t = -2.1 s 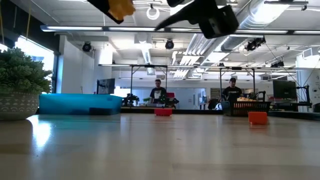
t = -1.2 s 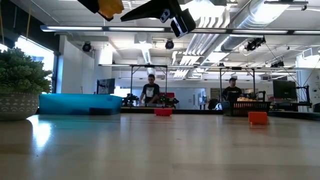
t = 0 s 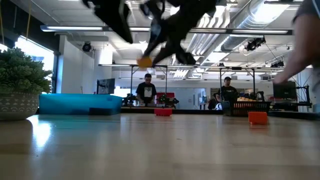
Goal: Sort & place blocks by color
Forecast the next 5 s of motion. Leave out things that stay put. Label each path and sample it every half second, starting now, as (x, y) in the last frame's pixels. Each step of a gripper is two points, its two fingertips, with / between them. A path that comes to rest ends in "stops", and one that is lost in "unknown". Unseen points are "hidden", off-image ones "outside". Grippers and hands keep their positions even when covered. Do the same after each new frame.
yellow block: (145, 62) (197, 74) (227, 73) (232, 79) (231, 91) hidden hidden hidden hidden hidden hidden
robot's left gripper: (135, 46)/(132, 47) (138, 52)/(141, 53) (156, 45)/(161, 43) (164, 62)/(168, 62) (162, 77)/(166, 76) (156, 77)/(157, 79) (141, 71)/(143, 73) (121, 52)/(126, 52) (108, 55)/(114, 55) stops
robot's right gripper: (143, 58)/(146, 62) (194, 72)/(197, 73) (226, 72)/(229, 72) (231, 78)/(233, 78) (230, 91)/(232, 90) (227, 95)/(233, 94) (211, 87)/(220, 87) (171, 66)/(179, 70) (154, 67)/(161, 71) (155, 91)/(164, 95) (158, 105)/(168, 108)

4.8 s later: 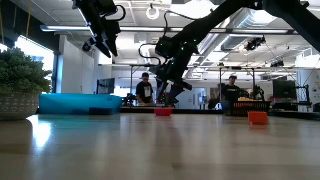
red block: (163, 112) (163, 111) (163, 111) (160, 88) (156, 59) (152, 35) (151, 27) (145, 27) (132, 40) (113, 69) (106, 89)
robot's left gripper: (109, 55)/(115, 54) (109, 55)/(115, 54) (111, 55)/(116, 54) (118, 53)/(119, 52) (129, 47)/(128, 47) (145, 33)/(143, 32) (152, 24)/(150, 24) (151, 24)/(151, 24) (138, 38)/(138, 39) (111, 69)/(111, 69) (104, 89)/(104, 89)
robot's right gripper: (157, 99)/(166, 102) (160, 113)/(170, 115) (164, 113)/(169, 114) (154, 82)/(158, 85) (156, 45)/(157, 51) (157, 33)/(157, 40) (155, 15)/(154, 23) (155, 17)/(154, 25) (152, 33)/(155, 47) (154, 51)/(161, 60) (163, 60)/(173, 65)

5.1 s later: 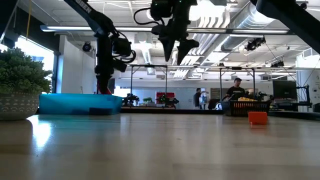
orange block: (258, 118) (258, 118) (258, 118) (258, 118) (258, 118) (258, 118) (257, 118) (259, 116) (260, 111) (282, 81) (319, 44)
robot's left gripper: (104, 91)/(104, 91) (104, 92)/(105, 94) (109, 83)/(112, 83) (106, 61)/(111, 59) (108, 50)/(113, 48) (109, 49)/(114, 46) (109, 48)/(114, 46) (109, 48)/(114, 46) (110, 48)/(114, 46) (110, 48)/(114, 46) (116, 47)/(119, 45)
robot's right gripper: (167, 61)/(178, 65) (173, 60)/(182, 62) (172, 54)/(177, 60) (188, 47)/(188, 53) (240, 66)/(231, 70) (274, 94)/(252, 94) (273, 114)/(248, 109) (269, 125)/(252, 120) (266, 117)/(254, 117) (286, 95)/(280, 99) outside

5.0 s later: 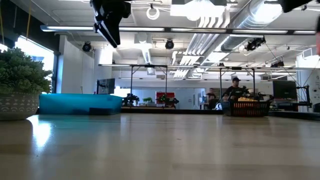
robot's left gripper: (116, 47)/(119, 45) (120, 45)/(123, 43) (123, 44)/(126, 41) (123, 22)/(125, 16) (90, 23)/(88, 13) (81, 39)/(77, 31) (79, 57)/(76, 51) (81, 56)/(78, 51) stops
robot's right gripper: outside outside outside (292, 18)/(290, 37) outside/(218, 4) outside outside/(226, 2) outside outside/(250, 4) (276, 4)/(265, 17) (274, 27)/(264, 37)

